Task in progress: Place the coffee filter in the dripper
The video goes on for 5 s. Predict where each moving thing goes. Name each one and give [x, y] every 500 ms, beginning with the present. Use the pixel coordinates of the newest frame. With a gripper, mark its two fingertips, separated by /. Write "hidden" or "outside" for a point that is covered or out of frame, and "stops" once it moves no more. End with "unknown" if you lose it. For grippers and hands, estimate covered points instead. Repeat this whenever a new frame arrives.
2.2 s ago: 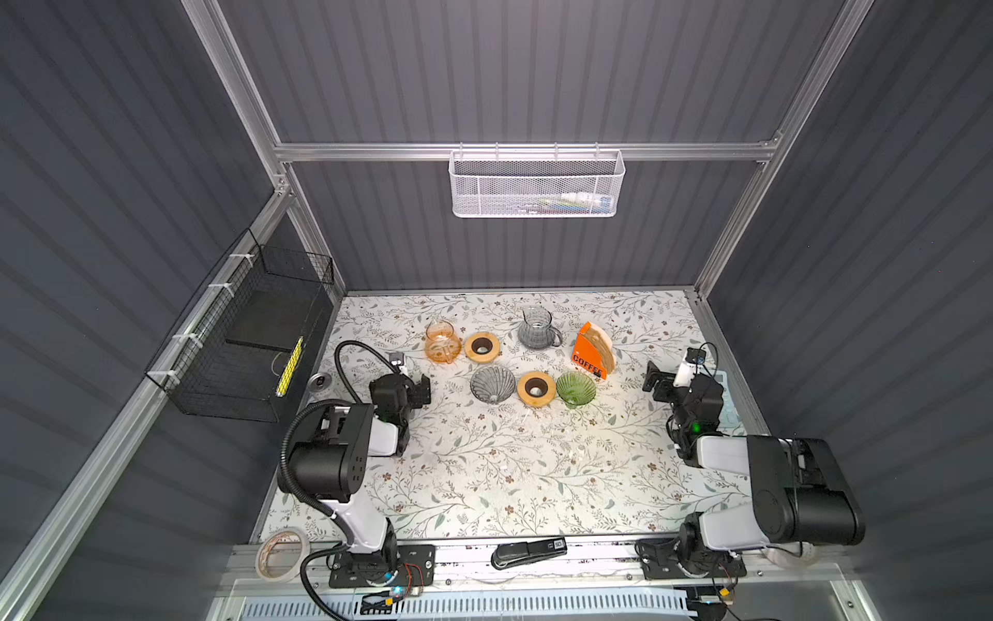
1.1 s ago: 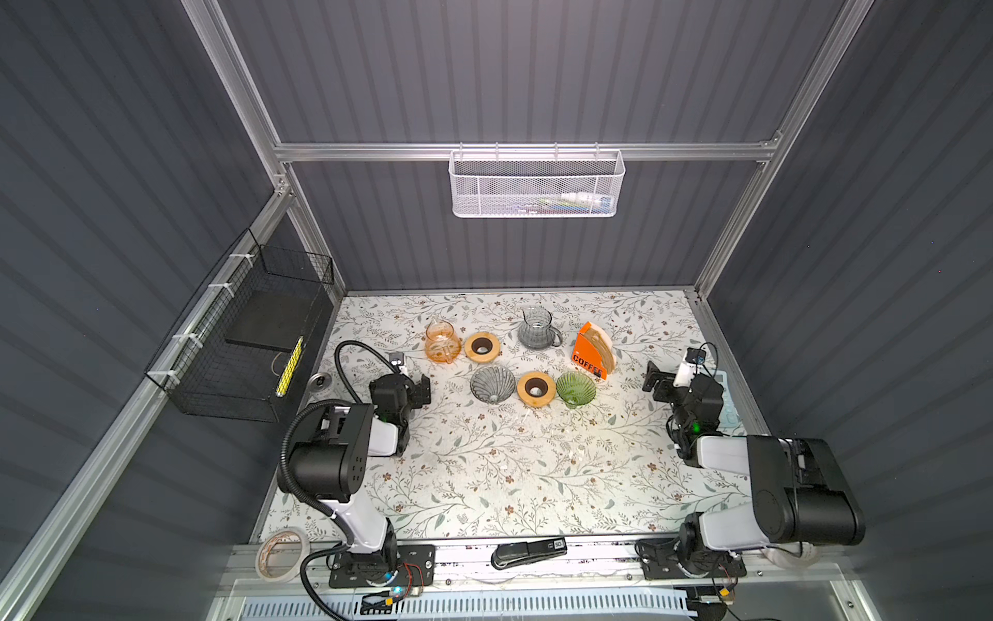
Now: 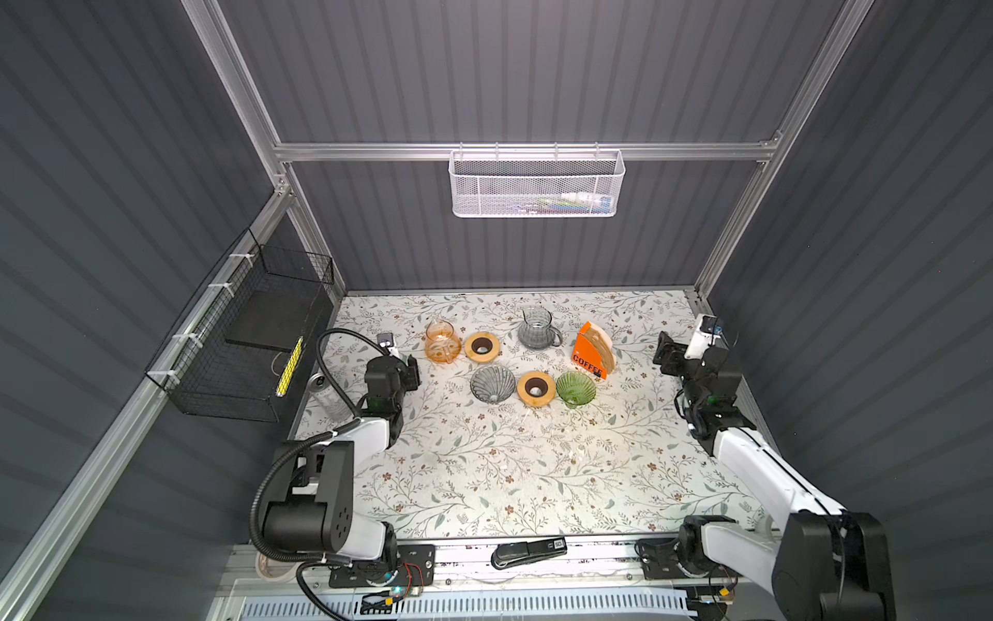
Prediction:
robot's left gripper: [385, 360]/[411, 357] [402, 340]/[423, 336] [417, 341]/[437, 335] stops
robot's right gripper: [661, 335]/[694, 340] [599, 330]/[626, 326] [554, 317]/[573, 312] [542, 322]/[560, 318] [534, 332]/[553, 327] [534, 334]/[554, 329] [532, 333]/[553, 328] [528, 337]/[548, 332] [526, 342]/[543, 336] stops

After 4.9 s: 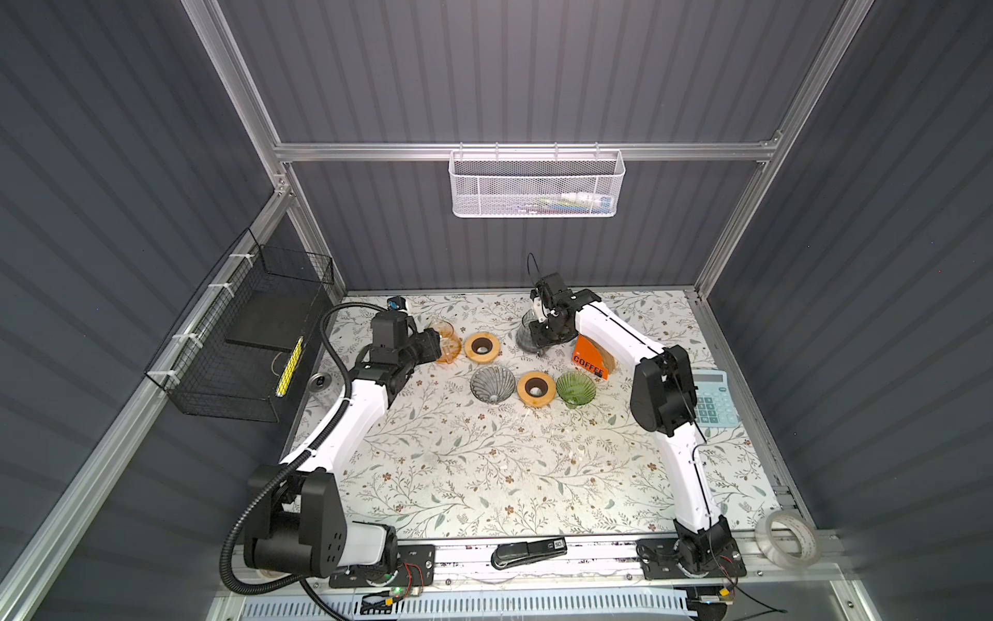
grey glass carafe: [534, 332] [534, 332] [534, 331] [534, 323] [518, 341] [496, 371] [473, 403] [462, 430] [450, 458] [450, 468] [448, 472]
robot's left gripper: [417, 340]/[438, 335] [416, 340]/[437, 335] [416, 340]/[437, 335] [416, 343]/[437, 338] [415, 347]/[437, 341] [412, 349]/[434, 343] [409, 355]/[430, 348] [407, 358]/[430, 351] [414, 367]/[436, 361] [411, 375]/[433, 370] [410, 376]/[433, 370]
robot's right gripper: [532, 343]/[543, 340] [532, 346]/[542, 344] [536, 346]/[540, 345] [539, 339]/[544, 338] [533, 340]/[538, 339] [521, 370]/[526, 367] [493, 421]/[497, 417] [482, 450]/[485, 445] [472, 469]/[474, 464] [470, 479]/[472, 473] [471, 482]/[473, 476]

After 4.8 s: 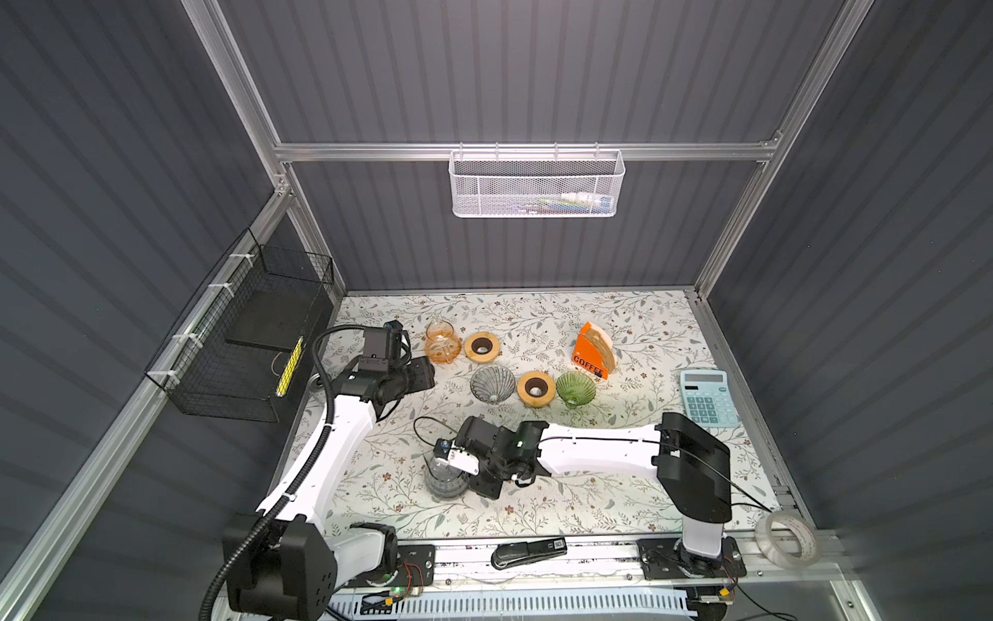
robot's left gripper: [410, 376]/[433, 370] [410, 376]/[433, 370] [410, 376]/[433, 370] [410, 376]/[433, 370] [410, 375]/[433, 370] [407, 365]/[430, 361] [412, 345]/[435, 341] [418, 313]/[442, 309] [426, 317]/[449, 312] stops
robot's right gripper: [469, 482]/[471, 476] [469, 481]/[471, 475] [470, 483]/[472, 476] [466, 486]/[471, 469] [463, 481]/[469, 462] [458, 466]/[466, 446] [489, 410]/[502, 396] [522, 358]/[538, 350] [525, 361]/[541, 354] [528, 369]/[544, 361] [529, 373]/[545, 362]

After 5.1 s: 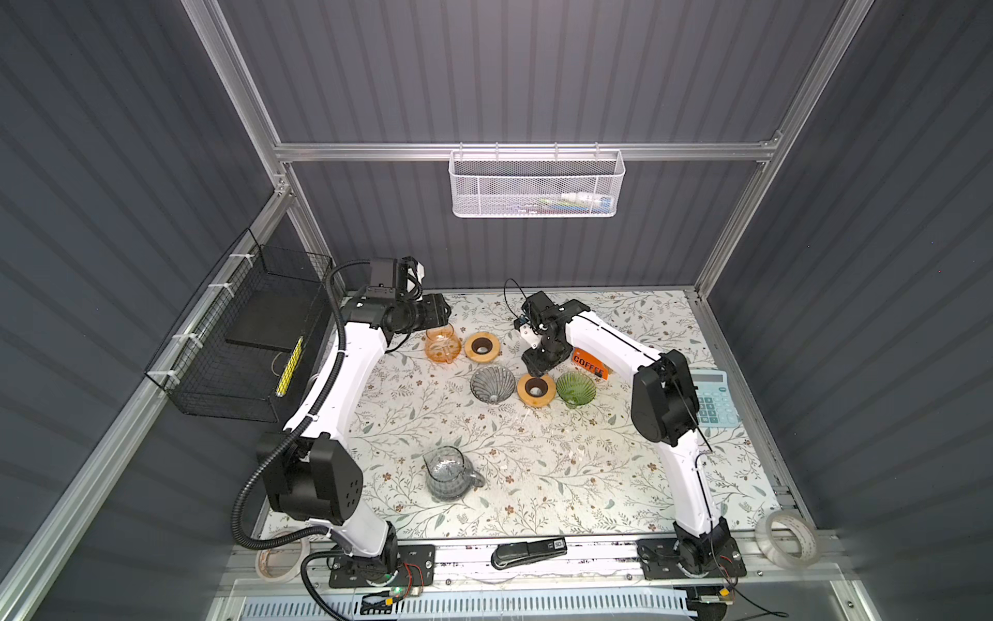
wooden dripper holder ring: [535, 388] [535, 388] [535, 388] [535, 388] [535, 388] [535, 388] [535, 387] [532, 388] [532, 386] [533, 376] [537, 359]
robot's right gripper: [530, 374]/[546, 363] [532, 375]/[547, 365] [532, 380]/[547, 370] [532, 380]/[547, 370] [533, 382]/[548, 372] [533, 382]/[547, 372] [533, 386]/[545, 376] [534, 386]/[544, 379] [534, 384]/[542, 378] [536, 370]/[544, 365] [543, 357]/[552, 352]

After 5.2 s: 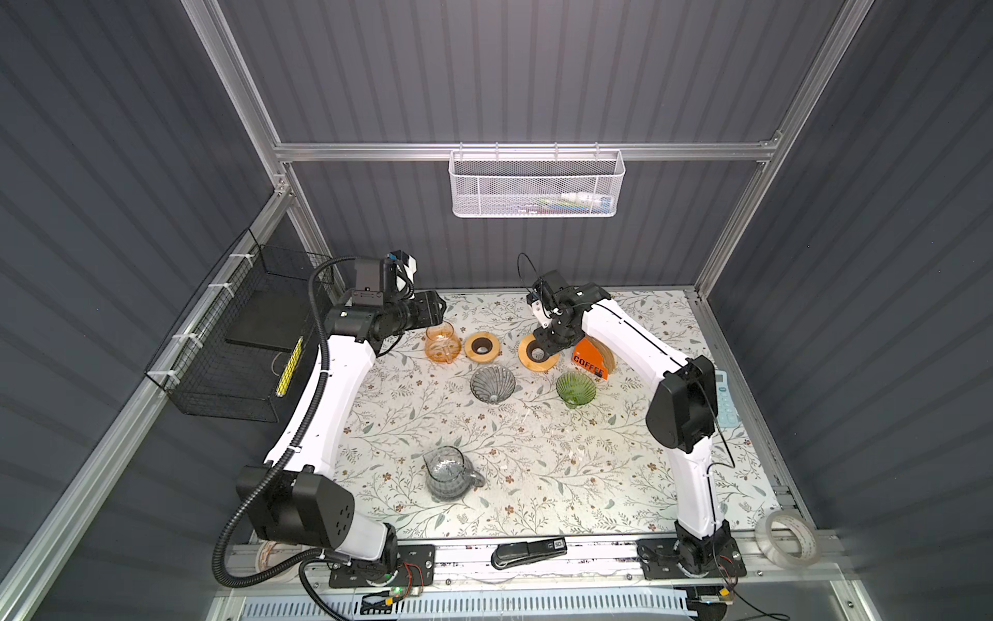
wooden dripper holder ring: [538, 352] [525, 357] [500, 384] [475, 411] [460, 432] [450, 450] [446, 457] stops
robot's left gripper: [420, 310]/[445, 305] [422, 332]/[446, 328] [420, 355]/[443, 350] [402, 370]/[427, 364] [383, 379]/[409, 372] [376, 390]/[404, 382] stops
robot's right gripper: [544, 349]/[554, 344] [535, 343]/[545, 337] [506, 381]/[514, 373] [480, 405]/[489, 396] [465, 426]/[473, 416] [456, 443]/[464, 433] [452, 450]/[460, 440] [451, 454]/[459, 444] stops

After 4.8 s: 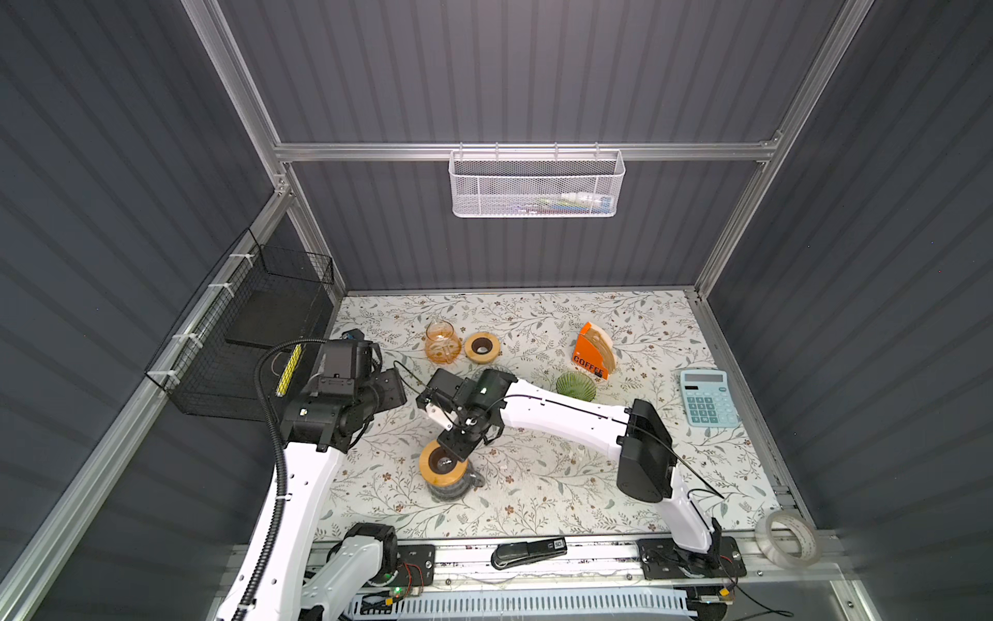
robot's left gripper: [370, 391]/[399, 383] [369, 391]/[399, 382] [369, 391]/[399, 382] [378, 386]/[407, 378] [417, 362]/[442, 356] [461, 370]/[483, 368] [477, 367]/[499, 366] [480, 359]/[502, 358] [477, 356]/[498, 354] [473, 358]/[495, 356] [454, 362]/[477, 360]
robot's right gripper: [448, 457]/[459, 444] [449, 457]/[460, 443] [452, 458]/[463, 444] [446, 447]/[459, 432] [501, 406]/[516, 398] [562, 399]/[580, 396] [595, 392]/[614, 394] [591, 389]/[607, 393] [584, 392]/[596, 395] [584, 391]/[588, 392] [584, 389]/[585, 390]

